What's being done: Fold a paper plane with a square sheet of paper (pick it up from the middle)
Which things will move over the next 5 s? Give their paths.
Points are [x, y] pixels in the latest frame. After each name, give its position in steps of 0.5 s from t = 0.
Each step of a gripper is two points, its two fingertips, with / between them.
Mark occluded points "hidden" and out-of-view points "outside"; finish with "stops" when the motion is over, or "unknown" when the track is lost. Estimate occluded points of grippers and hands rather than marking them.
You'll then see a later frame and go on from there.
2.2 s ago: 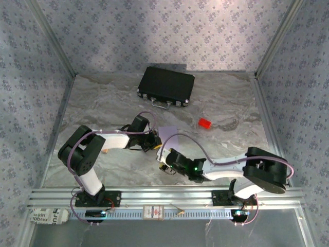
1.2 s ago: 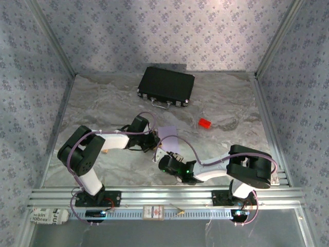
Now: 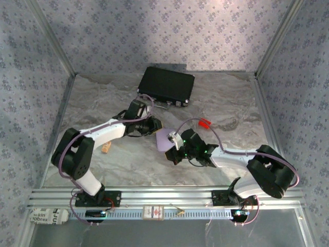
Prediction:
robot's left gripper: [160, 129]/[162, 128] [166, 131]/[167, 130] [165, 137]/[166, 137] stops
robot's right gripper: [165, 154]/[165, 154] [164, 157]/[164, 157] [165, 156]/[165, 156] [171, 154]/[171, 154] stops

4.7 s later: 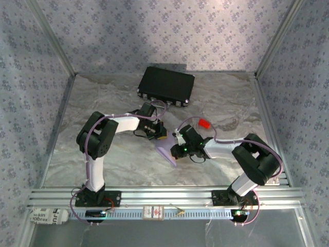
robot's left gripper: [166, 137]/[167, 137] [166, 137]/[167, 137] [164, 130]/[167, 128] [165, 145]/[165, 145] [167, 149]/[167, 149] [166, 151]/[166, 151] stops
robot's right gripper: [172, 152]/[172, 152] [172, 152]/[172, 152] [172, 152]/[172, 152] [172, 152]/[172, 152] [172, 152]/[172, 152] [172, 152]/[172, 152] [172, 152]/[172, 152] [171, 147]/[176, 146] [168, 153]/[169, 153] [167, 158]/[168, 158] [170, 162]/[171, 162]

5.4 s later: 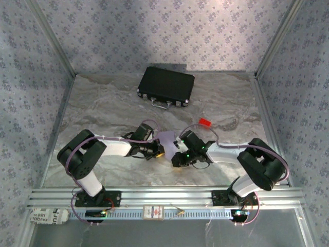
robot's left gripper: [164, 153]/[164, 153] [164, 153]/[164, 153] [164, 153]/[164, 153] [166, 149]/[167, 149] [164, 152]/[165, 151] [161, 149]/[161, 149] [155, 146]/[156, 145] [150, 143]/[152, 142] [159, 146]/[160, 146] stops
robot's right gripper: [172, 164]/[173, 164] [176, 167]/[177, 167] [170, 159]/[171, 159] [172, 161]/[172, 161] [172, 161]/[172, 161] [171, 160]/[171, 160] [171, 159]/[171, 159] [171, 159]/[171, 159] [171, 159]/[171, 159] [167, 155]/[167, 155] [161, 154]/[161, 154]

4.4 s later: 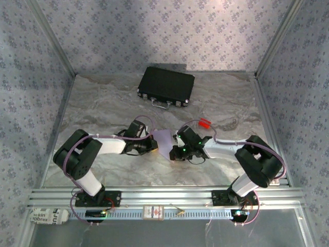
robot's left gripper: [158, 148]/[158, 148] [158, 147]/[158, 147] [158, 147]/[158, 147] [158, 147]/[158, 147] [159, 147]/[159, 147] [159, 147]/[159, 147] [155, 145]/[158, 143] [148, 143]/[153, 139] [148, 146]/[153, 143] [150, 145]/[156, 141] [153, 143]/[157, 138]
robot's right gripper: [170, 158]/[170, 158] [160, 154]/[160, 154] [166, 158]/[166, 158] [160, 153]/[160, 153] [171, 162]/[171, 162] [178, 160]/[180, 160] [177, 148]/[182, 148] [174, 146]/[178, 146] [170, 146]/[173, 146] [172, 145]/[173, 145] [172, 144]/[173, 145]

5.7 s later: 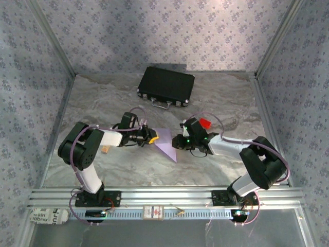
robot's left gripper: [158, 138]/[159, 137] [158, 138]/[158, 138] [158, 138]/[160, 136] [159, 137]/[159, 136] [159, 137]/[159, 137] [159, 138]/[159, 138] [158, 138]/[159, 137] [157, 139]/[159, 137] [153, 138]/[158, 133] stops
robot's right gripper: [173, 144]/[175, 144] [175, 143]/[183, 143] [173, 148]/[181, 145] [169, 157]/[175, 151] [171, 154]/[175, 150] [171, 153]/[175, 150] [172, 152]/[174, 150] [173, 152]/[173, 151] [170, 151]/[171, 151] stops

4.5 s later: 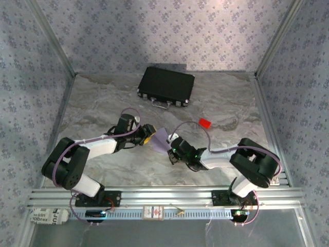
robot's left gripper: [151, 137]/[156, 132] [152, 136]/[155, 133] [156, 137]/[156, 137] [161, 137]/[161, 137] [164, 137]/[164, 137] stops

